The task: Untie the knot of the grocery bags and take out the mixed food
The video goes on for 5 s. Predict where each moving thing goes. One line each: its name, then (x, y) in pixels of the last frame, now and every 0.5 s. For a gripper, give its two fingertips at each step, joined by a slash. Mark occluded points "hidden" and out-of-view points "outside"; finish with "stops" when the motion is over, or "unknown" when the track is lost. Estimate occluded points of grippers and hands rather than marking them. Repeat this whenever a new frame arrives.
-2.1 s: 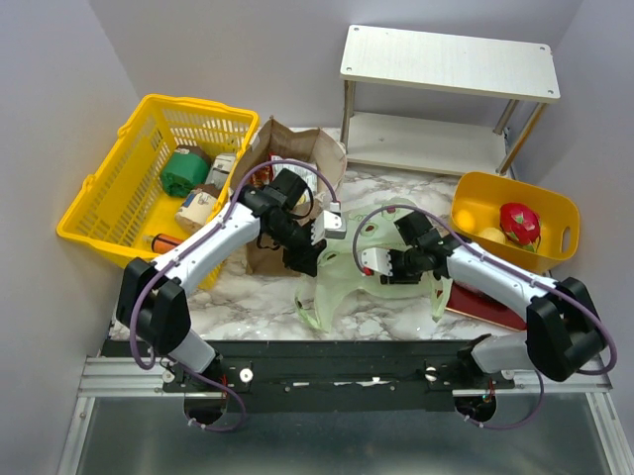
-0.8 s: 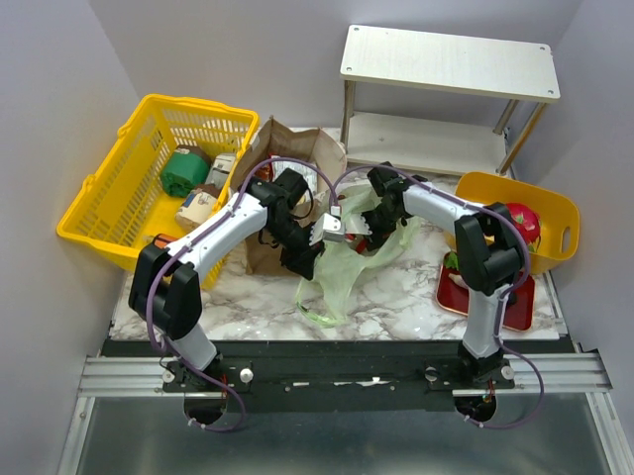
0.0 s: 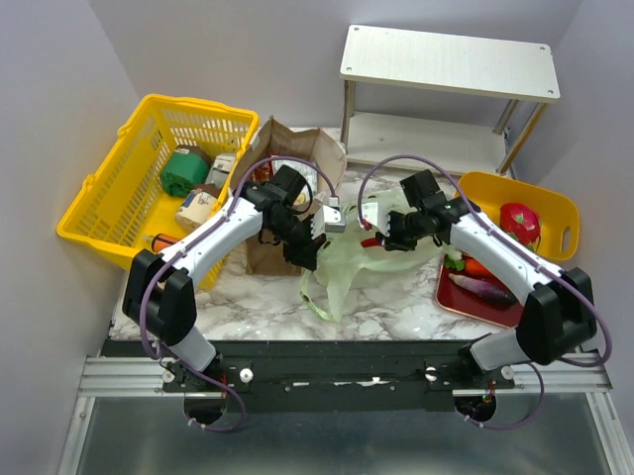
light green plastic bag with avocado print: (369, 247) (369, 249) (379, 249) (390, 256) (382, 264) (382, 269) (379, 269) (375, 269) (376, 269) (380, 266) (380, 255)
red chili pepper: (379, 242) (395, 244) (392, 245) (399, 215) (483, 217) (474, 297) (480, 302) stops
robot's left gripper: (316, 267)/(317, 269) (309, 263)/(310, 266) (312, 251)/(313, 253) (332, 237)/(332, 239) (304, 270)/(304, 270) (309, 263)/(309, 263) (299, 271)/(299, 271) (293, 274)/(293, 274) (299, 268)/(299, 268) (305, 268)/(305, 268) (325, 232)/(325, 232)
robot's right gripper: (386, 247)/(387, 241) (412, 251)/(413, 246) (409, 261)/(409, 255) (390, 199)/(392, 193) (486, 228)/(491, 224) (492, 308)/(494, 303) (508, 309)/(510, 304) (504, 301)/(506, 296) (489, 296)/(492, 291) (478, 293)/(499, 266) (464, 246)/(490, 222)

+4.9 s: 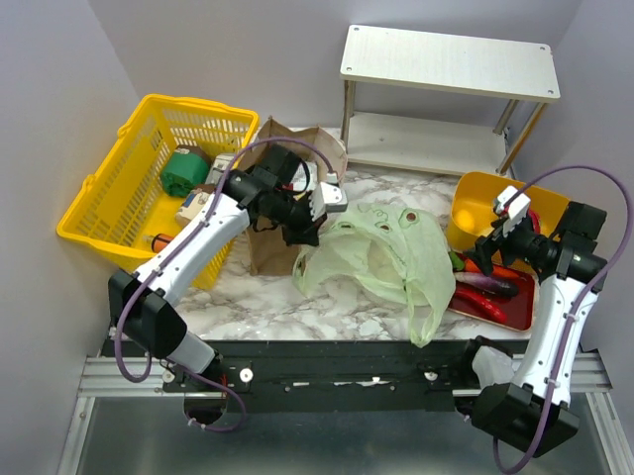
light green plastic bag with avocado print: (382, 260) (368, 221) (310, 180) (225, 139) (195, 121) (249, 141) (303, 156) (311, 173) (305, 179) stops
brown grocery bag: (287, 195) (287, 195) (287, 195) (286, 195) (301, 208) (342, 241) (366, 258) (376, 263) stops
red and white Chuba chips bag: (293, 182) (293, 182) (293, 182) (292, 183) (308, 197) (350, 231) (372, 249) (379, 254) stops
red patterned snack bag: hidden (266, 188) (266, 188) (266, 188) (282, 203) (324, 240) (344, 259) (350, 264) stops
robot's left gripper: (319, 245)/(319, 245) (335, 118)/(335, 118) outside outside outside outside (291, 18)/(291, 18) (292, 97)/(322, 118) (324, 163)/(344, 190) (317, 209)/(337, 229) (310, 209)/(330, 230)
robot's right gripper: (465, 250)/(490, 225) (456, 204)/(483, 186) (392, 179)/(409, 154) (328, 202)/(329, 165) (308, 223)/(302, 203) (352, 244)/(352, 244) (395, 283)/(395, 283) (406, 290)/(402, 274) (385, 232)/(390, 208) (361, 249)/(369, 227) (363, 237)/(367, 227)

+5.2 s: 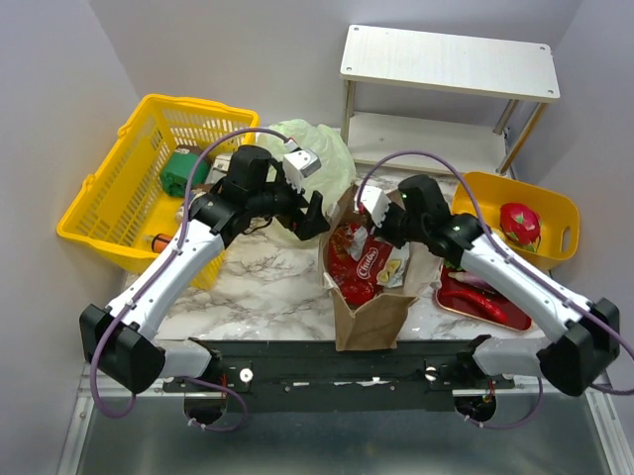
red and white Chuba chips bag: (380, 259) (383, 245) (380, 213) (381, 171) (386, 122) (396, 34) (407, 21) (422, 41) (423, 54) (419, 52) (417, 50)
robot's left gripper: (309, 204)/(329, 225) (327, 190)/(338, 225) (343, 186)/(357, 214) (363, 199)/(363, 199) (366, 152)/(366, 152) (374, 6)/(374, 6) (395, 57)/(395, 57) (404, 43)/(412, 64) (405, 54)/(411, 74) (412, 61)/(417, 81) (356, 96)/(371, 128)
robot's right gripper: (375, 231)/(375, 230) (385, 234)/(385, 234) (389, 177)/(389, 177) (390, 170)/(390, 170) (456, 134)/(490, 126) (457, 156)/(490, 149) (455, 170)/(488, 163) (453, 166)/(482, 163) (434, 91)/(454, 98) (436, 46)/(454, 55) (454, 35)/(479, 29)

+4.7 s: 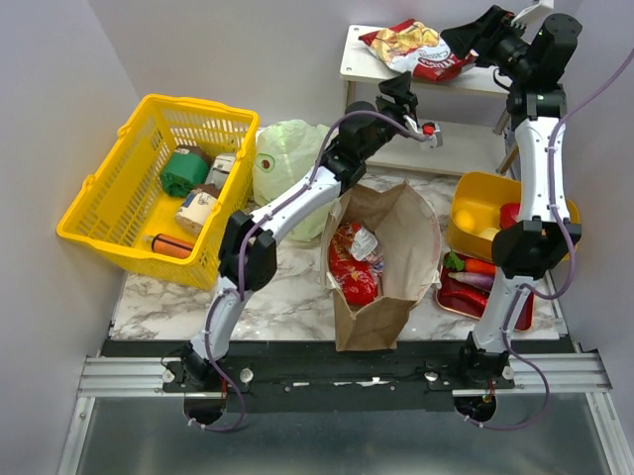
red and white Chuba chips bag: (417, 50) (416, 50) (417, 48) (428, 46) (445, 42) (446, 42) (446, 42) (451, 39) (482, 49) (496, 59) (491, 58)
robot's left gripper: (407, 71)/(412, 92) (323, 109)/(345, 143) (311, 176)/(326, 209) (298, 176)/(316, 207) (302, 182)/(318, 213) (300, 188)/(316, 219) (292, 202)/(304, 233) (292, 204)/(303, 235) (296, 201)/(308, 231) (301, 207)/(312, 238) (311, 183)/(329, 217)
robot's right gripper: (444, 33)/(465, 37) (457, 47)/(460, 46) (398, 83)/(398, 83) (437, 59)/(440, 58) (474, 53)/(488, 52) (474, 44)/(499, 52) (487, 34)/(506, 50) (483, 50)/(488, 55) (535, 74)/(535, 74) (530, 78)/(530, 78) (525, 85)/(545, 108)

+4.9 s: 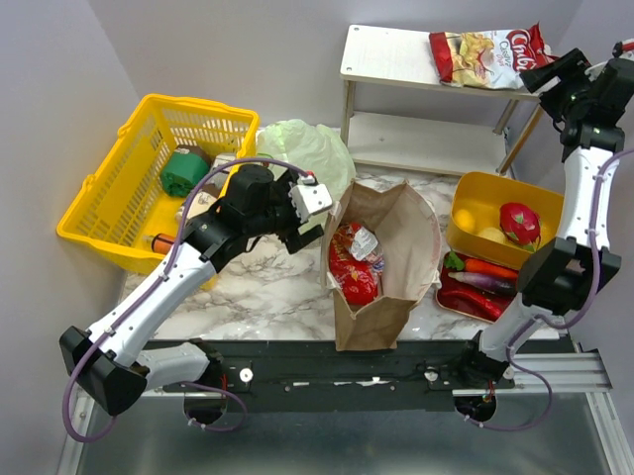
brown grocery bag: (378, 263) (378, 263) (378, 263) (378, 263) (377, 263) (380, 263) (379, 263) (378, 263) (375, 261) (351, 266) (322, 275)
red patterned snack bag: (355, 264) (355, 264) (355, 264) (355, 264) (366, 260) (381, 250) (380, 186) (403, 146) (446, 139) (464, 148) (455, 151)
robot's left gripper: (304, 198)/(319, 233) (315, 209)/(335, 238) (304, 209)/(326, 235) (284, 200)/(310, 224) (289, 201)/(313, 224) (312, 187)/(329, 220) (323, 179)/(339, 212) (337, 165)/(359, 195) (333, 173)/(350, 196) (343, 200)/(343, 200) (345, 207)/(345, 209)
robot's right gripper: (523, 74)/(540, 94) (421, 192)/(448, 185) (371, 240)/(386, 224) (342, 252)/(362, 239) (358, 237)/(358, 237) (389, 227)/(389, 227) (390, 141)/(390, 141) (386, 116)/(386, 116) (483, 83)/(483, 83) (493, 92)/(493, 92) (482, 100)/(482, 100)

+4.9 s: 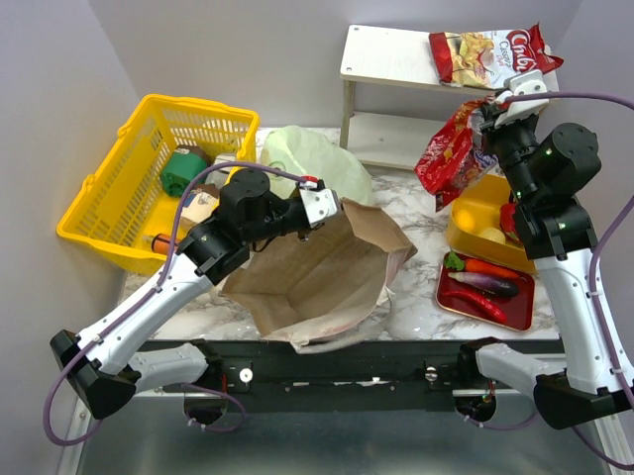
light green plastic bag with avocado print: (313, 176) (312, 185) (311, 189) stops
red patterned snack bag: (458, 152) (436, 140) (420, 125) (419, 119) (431, 142) (422, 157) (391, 156) (390, 148) (410, 148) (420, 147) (421, 147)
robot's left gripper: (344, 206)/(344, 206) (345, 163)/(363, 202) (383, 132)/(407, 165) (403, 139)/(425, 161) (340, 110)/(340, 110) (354, 126)/(355, 127) (338, 151)/(342, 156) (336, 159)/(339, 165) (336, 158)/(340, 164) (332, 163)/(337, 172) (327, 169)/(333, 180)
robot's right gripper: (485, 100)/(485, 100) (461, 87)/(461, 87) (433, 80)/(433, 80) (440, 77)/(440, 77) (454, 91)/(454, 91) (442, 124)/(442, 124) (391, 141)/(391, 141) (402, 106)/(402, 106) (438, 112)/(438, 111) (448, 135)/(464, 117) (445, 155)/(453, 130)

